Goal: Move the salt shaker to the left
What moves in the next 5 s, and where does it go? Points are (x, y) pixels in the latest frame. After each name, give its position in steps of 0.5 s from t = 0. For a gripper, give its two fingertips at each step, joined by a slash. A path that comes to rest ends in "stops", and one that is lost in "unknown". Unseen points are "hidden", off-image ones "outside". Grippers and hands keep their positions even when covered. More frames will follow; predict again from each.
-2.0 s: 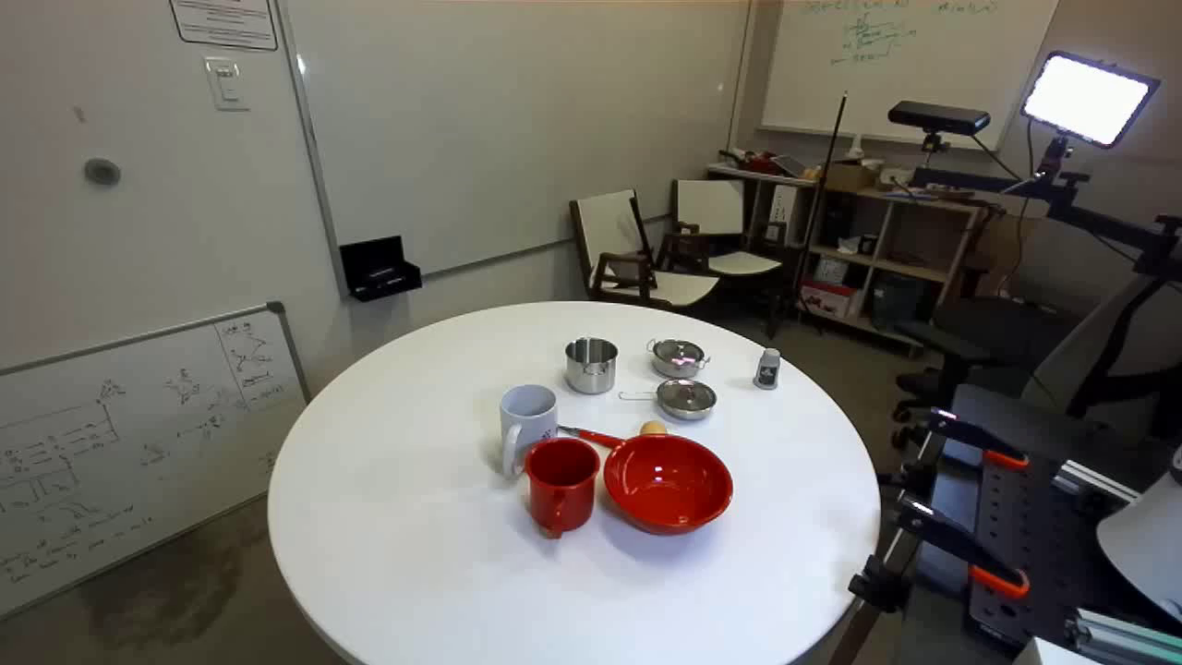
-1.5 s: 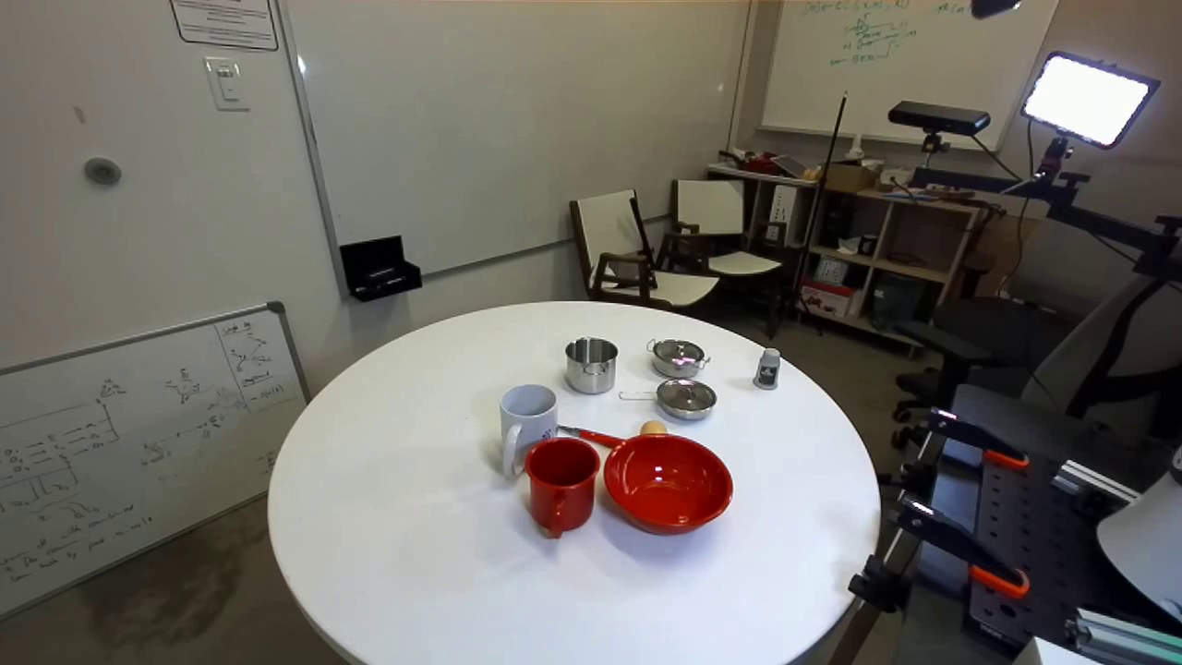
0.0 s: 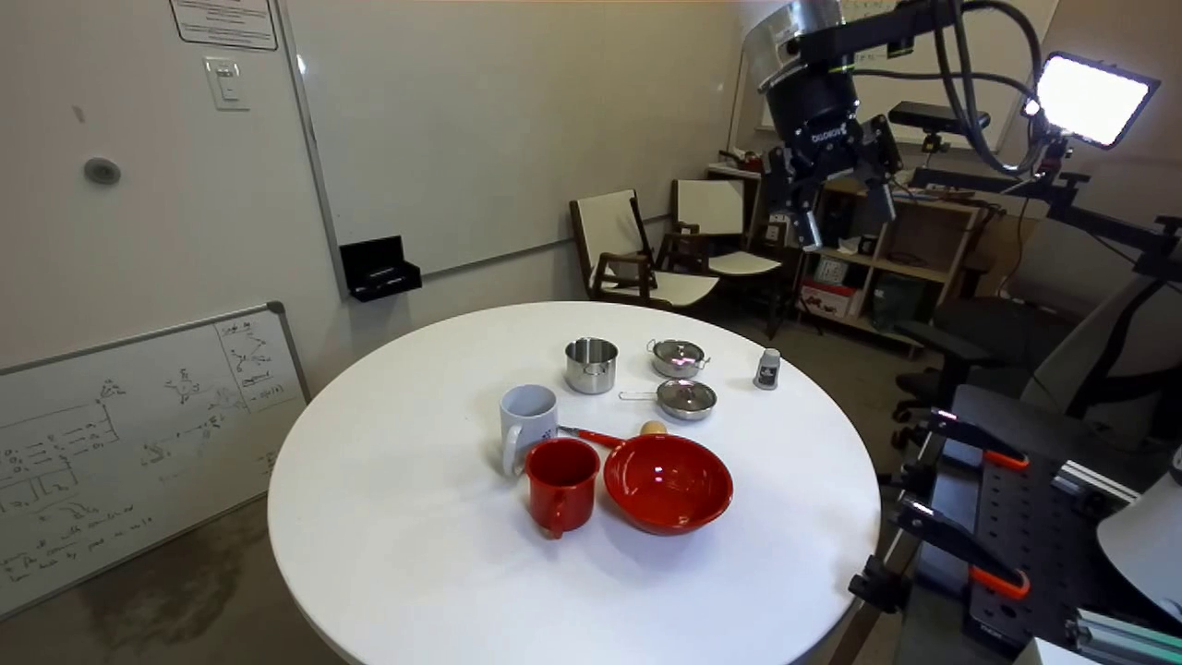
gripper: (880, 224)/(814, 251) (868, 262)/(795, 288) (865, 264)/(791, 289) (845, 314)/(778, 327) (799, 339)/(748, 342) (791, 343)/(755, 341) (793, 345)/(767, 342) (796, 343)/(774, 338) (795, 344)/(774, 339) (792, 350)/(776, 340) (788, 351)/(774, 342)

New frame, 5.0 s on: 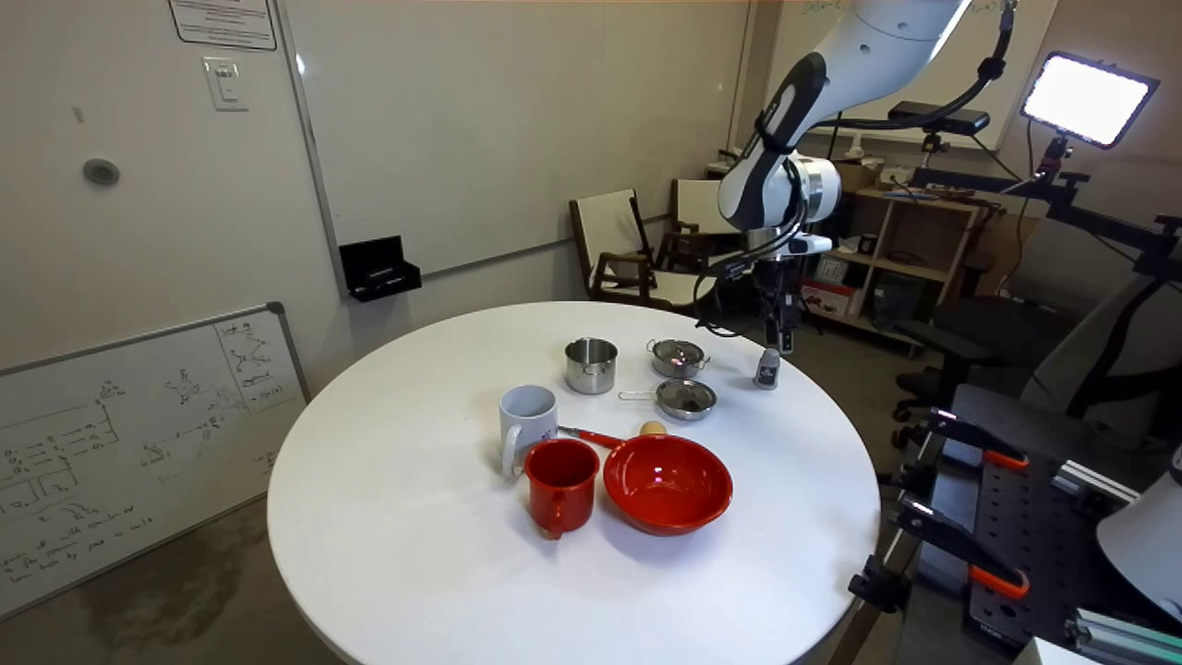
small gray salt shaker: (766, 369) (766, 369) (766, 369) (766, 369) (765, 365) (764, 358) (750, 337) (735, 336) (734, 344) stops
gripper: (788, 351)/(774, 342) (786, 360)/(773, 349) (783, 364)/(772, 353) (778, 365)/(771, 357) (775, 363)/(771, 358) (775, 356)/(771, 350) (760, 334)/(750, 327) (745, 332)/(730, 327) (752, 346)/(732, 343) stops

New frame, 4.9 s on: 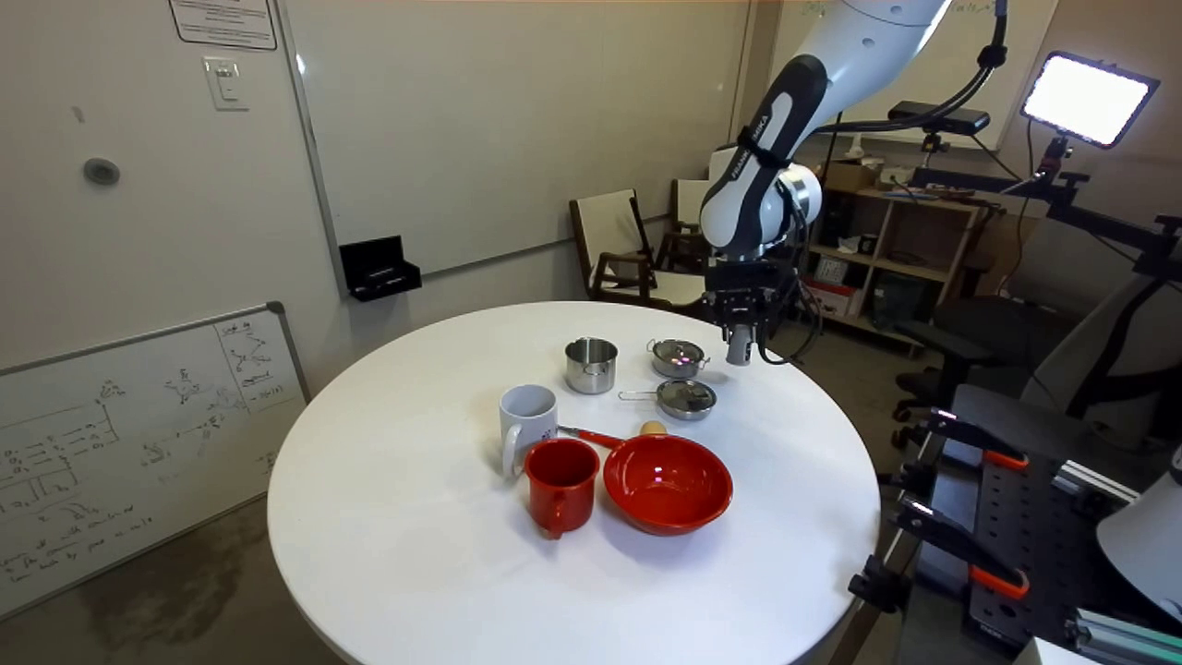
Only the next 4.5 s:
small gray salt shaker: (739, 345) (748, 353) (742, 355) (733, 368) (725, 381) (734, 386) (730, 398) (725, 417) stops
gripper: (752, 338)/(730, 340) (759, 346)/(736, 349) (754, 348)/(732, 351) (736, 360)/(713, 361) (736, 373)/(712, 374) (744, 378)/(719, 378) (745, 391)/(719, 391) (741, 410)/(714, 412) (732, 412)/(706, 411) (755, 412)/(702, 412)

